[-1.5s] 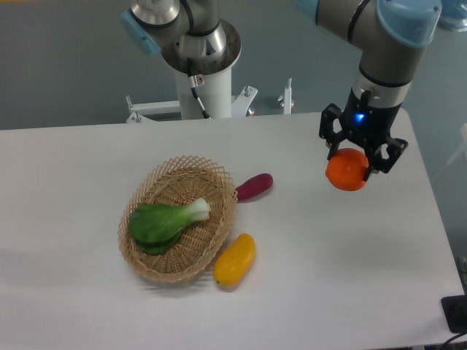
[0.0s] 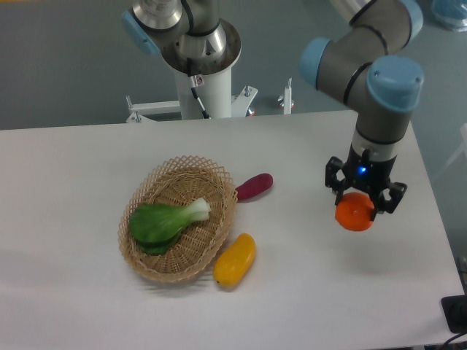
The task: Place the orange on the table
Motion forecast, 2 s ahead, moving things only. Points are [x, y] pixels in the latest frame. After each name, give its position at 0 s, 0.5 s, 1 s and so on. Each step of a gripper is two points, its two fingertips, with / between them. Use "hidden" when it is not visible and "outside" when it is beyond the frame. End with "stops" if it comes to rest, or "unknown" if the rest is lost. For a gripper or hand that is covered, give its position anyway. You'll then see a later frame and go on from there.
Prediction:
orange: [355, 211] [328, 227] [308, 240] [300, 241] [298, 242]
gripper: [370, 219]/[344, 208] [340, 232]/[316, 221] [320, 245]/[296, 235] [313, 245]/[289, 235] [321, 245]/[284, 230]

